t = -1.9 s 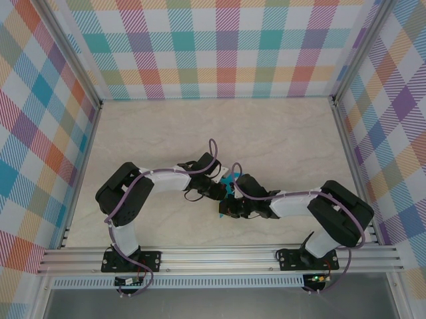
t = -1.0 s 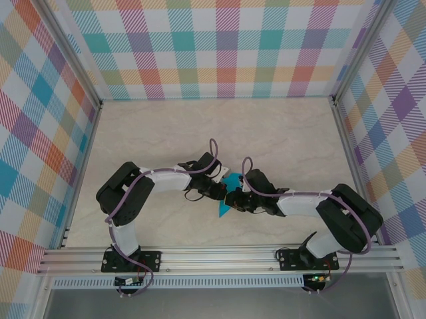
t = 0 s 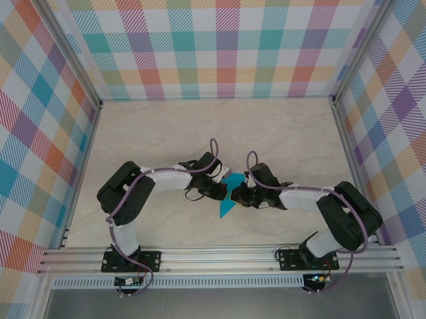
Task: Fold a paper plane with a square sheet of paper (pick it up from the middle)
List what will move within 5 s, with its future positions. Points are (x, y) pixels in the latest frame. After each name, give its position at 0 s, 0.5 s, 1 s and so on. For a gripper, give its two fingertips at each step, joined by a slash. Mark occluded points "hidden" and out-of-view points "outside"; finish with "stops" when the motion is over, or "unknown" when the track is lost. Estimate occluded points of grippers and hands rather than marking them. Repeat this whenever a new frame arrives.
robot's left gripper: (225, 196)/(225, 196) (225, 196)/(225, 196) (224, 197)/(225, 197) (224, 197)/(225, 197) (224, 197)/(224, 197) (224, 197)/(224, 197) (224, 197)/(224, 197) (222, 196)/(225, 198) (221, 182)/(223, 182) (226, 200)/(227, 200) (224, 199)/(224, 199)
robot's right gripper: (230, 198)/(232, 199) (233, 200)/(234, 201) (236, 195)/(237, 195) (239, 191)/(240, 192) (240, 193)/(241, 193) (236, 184)/(237, 185) (236, 189)/(237, 190) (235, 196)/(235, 196) stops

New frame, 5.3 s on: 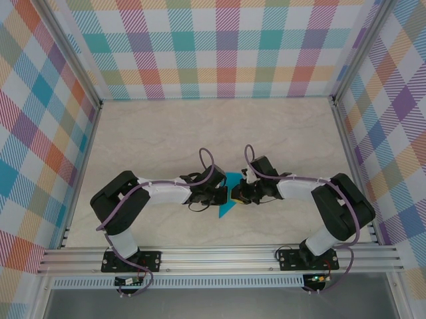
robot's left gripper: (224, 199)/(224, 199) (224, 199)/(225, 199) (224, 199)/(225, 199) (224, 199)/(224, 199) (224, 199)/(225, 199) (224, 198)/(224, 198) (232, 206)/(233, 206) (226, 212)/(226, 212) (222, 213)/(223, 213) (221, 216)/(222, 216) (215, 218)/(215, 218)
robot's right gripper: (230, 198)/(231, 198) (232, 202)/(233, 203) (236, 196)/(237, 197) (239, 192)/(240, 192) (233, 191)/(234, 192) (233, 197)/(234, 198) stops

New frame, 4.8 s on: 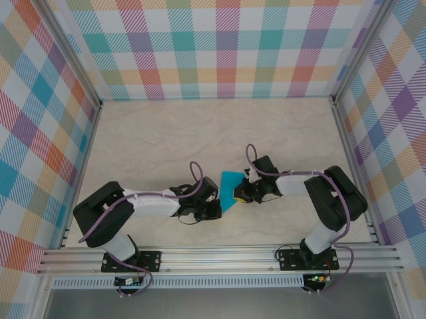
robot's left gripper: (219, 216)/(220, 215) (217, 207)/(217, 207) (224, 195)/(224, 195) (222, 197)/(222, 197) (217, 195)/(223, 196) (221, 205)/(229, 208) (220, 202)/(227, 205) (219, 204)/(225, 207) (218, 201)/(227, 205) (213, 197)/(222, 201) (210, 192)/(221, 197)
robot's right gripper: (233, 197)/(234, 198) (234, 193)/(237, 194) (238, 189)/(245, 193) (232, 193)/(237, 196) (233, 194)/(235, 195) (234, 194)/(235, 194) (235, 195)/(236, 196) (234, 194)/(235, 194) (233, 192)/(233, 192) (232, 190)/(233, 191) (233, 192)/(236, 193)

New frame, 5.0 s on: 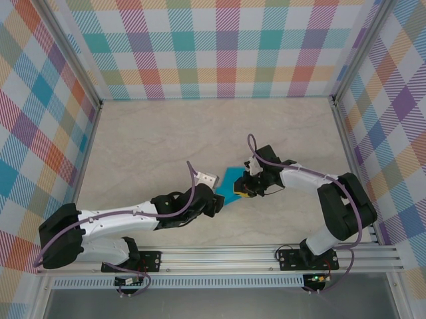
robot's left gripper: (210, 193)/(221, 197) (210, 197)/(220, 201) (215, 198)/(226, 204) (218, 199)/(224, 203) (218, 201)/(221, 202) (218, 202)/(220, 203) (222, 203)/(222, 203) (220, 203)/(221, 203) (224, 201)/(225, 202) stops
robot's right gripper: (233, 192)/(236, 193) (229, 188)/(235, 191) (230, 187)/(232, 188) (230, 186)/(231, 187) (230, 186)/(232, 187) (230, 186)/(232, 187) (233, 179)/(242, 183) (236, 184)/(244, 188) (228, 183)/(238, 189) (228, 181)/(237, 187) (230, 179)/(240, 186)

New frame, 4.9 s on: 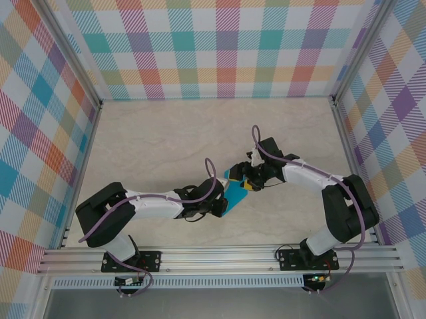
robot's left gripper: (224, 204)/(225, 205) (223, 205)/(225, 205) (223, 204)/(225, 205) (224, 202)/(229, 204) (224, 203)/(230, 206) (225, 200)/(236, 204) (218, 200)/(228, 203) stops

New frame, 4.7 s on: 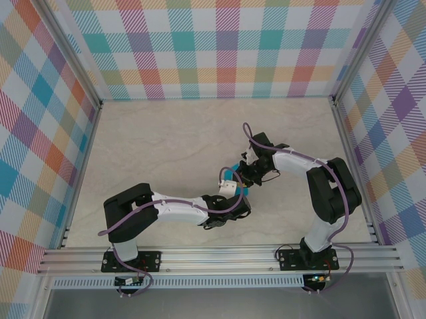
robot's right gripper: (233, 183)/(234, 184) (233, 183)/(235, 184) (240, 173)/(248, 178) (242, 185)/(244, 186) (229, 189)/(230, 190) (228, 187)/(229, 188) (230, 187)/(232, 188) (231, 191)/(232, 192) (231, 191)/(232, 192) (232, 192)/(233, 193) (234, 189)/(236, 190)

